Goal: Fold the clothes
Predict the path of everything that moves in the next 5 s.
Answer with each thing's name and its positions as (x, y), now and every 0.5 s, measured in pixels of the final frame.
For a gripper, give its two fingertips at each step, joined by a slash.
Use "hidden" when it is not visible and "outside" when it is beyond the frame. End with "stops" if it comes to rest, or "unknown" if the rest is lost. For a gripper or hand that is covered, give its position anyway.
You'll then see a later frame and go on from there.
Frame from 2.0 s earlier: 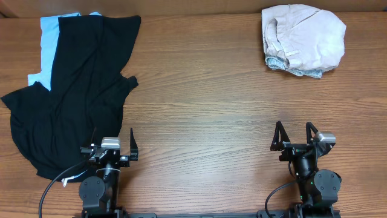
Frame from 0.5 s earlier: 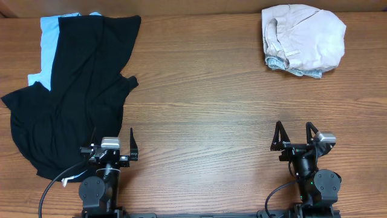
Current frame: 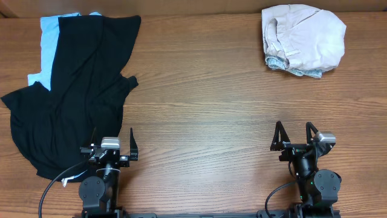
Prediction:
robot's left gripper: (96, 129)/(130, 130) (96, 128)/(130, 130) (94, 126)/(129, 127) (84, 122)/(123, 123) (92, 92)/(128, 98) (104, 72)/(134, 77) (89, 89)/(111, 91) (101, 99)/(106, 99) (110, 98)/(113, 98) (122, 95)/(131, 96) (120, 98)/(124, 98)
robot's right gripper: (279, 123)/(307, 123) (279, 123)/(307, 123) (278, 121)/(307, 119) (282, 117)/(313, 111) (277, 90)/(306, 90) (257, 73)/(280, 76) (252, 78)/(273, 82) (254, 78)/(274, 82) (255, 80)/(273, 84) stops

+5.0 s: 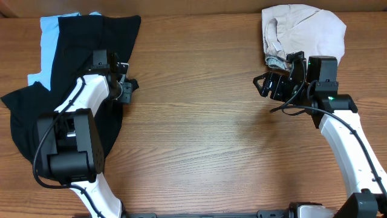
black t-shirt: (74, 96) (74, 96) (74, 96) (74, 96) (75, 93) (94, 79) (157, 67) (191, 66) (185, 68) stops
robot's left gripper: (120, 98)/(124, 98) (125, 99)/(125, 99) (122, 68)/(138, 71) (127, 79)/(145, 82) (133, 78)/(133, 78) (168, 13)/(168, 14) outside outside outside outside outside
robot's right gripper: (255, 81)/(274, 85) (255, 81)/(274, 86) (255, 82)/(274, 86) (255, 82)/(274, 87) (256, 82)/(275, 87) (255, 83)/(274, 87) (246, 84)/(264, 86) (229, 83)/(246, 82) (205, 93)/(226, 89) (189, 100)/(211, 100) (189, 96)/(202, 98)

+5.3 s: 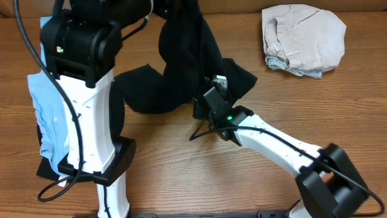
black t-shirt: (184, 69) (188, 66) (207, 73) (200, 94) (206, 98) (213, 94) (215, 91) (218, 91) (219, 98) (220, 106) (221, 111)
robot's left gripper: outside outside outside (10, 1)/(10, 1) outside (122, 9)/(123, 9) (121, 7)/(121, 7) (128, 4)/(128, 4) (152, 32)/(152, 32) (187, 79)/(187, 79) (173, 76)/(199, 84)
robot's right gripper: (203, 102)/(203, 102) (274, 66)/(274, 66) (348, 62)/(348, 62) (364, 72)/(364, 72) (322, 72)/(322, 72) (289, 58)/(289, 58) (293, 56)/(293, 56) (330, 79)/(330, 79) (316, 83)/(317, 83) (311, 82)/(311, 82) (311, 82)/(311, 82)

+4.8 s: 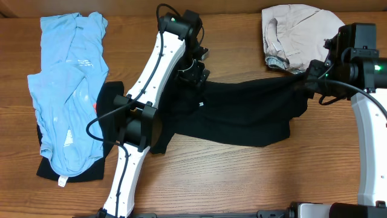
black t-shirt: (221, 111) (221, 111) (221, 111) (221, 111) (221, 111) (221, 102) (222, 87) (192, 60) (198, 72) (210, 74) (199, 11)
robot's left gripper: (180, 81)/(201, 89) (152, 72)/(179, 73) (138, 79)/(164, 74) (154, 88)/(172, 86) (160, 92)/(173, 91) (168, 84)/(168, 84) (142, 21)/(142, 21) outside outside outside outside
robot's right gripper: (311, 82)/(311, 82) (311, 82)/(311, 82) (310, 80)/(311, 80) (310, 80)/(311, 80) (310, 80)/(311, 80) (310, 79)/(311, 79) (317, 65)/(317, 65) (366, 38)/(367, 38) outside outside outside

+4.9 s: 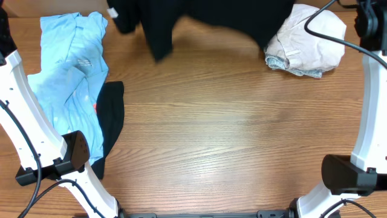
black t-shirt: (203, 12) (184, 7) (184, 39) (188, 51) (204, 83) (208, 112) (215, 125) (218, 126) (220, 91) (212, 83) (201, 82)
robot's left gripper: outside outside (91, 32)/(92, 32) (68, 24)/(68, 24) (90, 78)/(90, 78) (101, 119)/(101, 118) (119, 107)/(119, 107) (150, 105)/(151, 105) (121, 37)/(121, 37) (29, 6)/(29, 6) outside
robot's right gripper: outside outside (291, 46)/(291, 46) (317, 50)/(317, 50) (313, 95)/(313, 95) (320, 151)/(320, 151) (309, 152)/(309, 152) (304, 152)/(304, 152) (328, 103)/(328, 103) (375, 83)/(375, 83) (377, 42)/(377, 42)

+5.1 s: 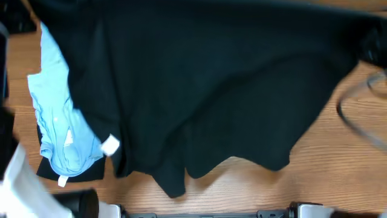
black t-shirt: (198, 82) (200, 31) (187, 12) (190, 49) (192, 83) (193, 102) (196, 102) (201, 101) stops
robot's left gripper: outside outside outside (72, 38)/(73, 38) (90, 102)/(90, 102) (102, 133)/(102, 133) (106, 110)/(106, 110) (127, 101)/(127, 101) (124, 106)/(145, 102) (111, 56)/(142, 55) (121, 25)/(149, 26)
robot's right gripper: (370, 19)/(370, 19) outside (313, 11)/(313, 11) (302, 61)/(302, 61) (296, 114)/(296, 114) (295, 149)/(295, 149) (284, 139)/(285, 139) (282, 124)/(282, 124) (277, 115)/(290, 123) (275, 80)/(298, 89) (263, 60)/(283, 64)

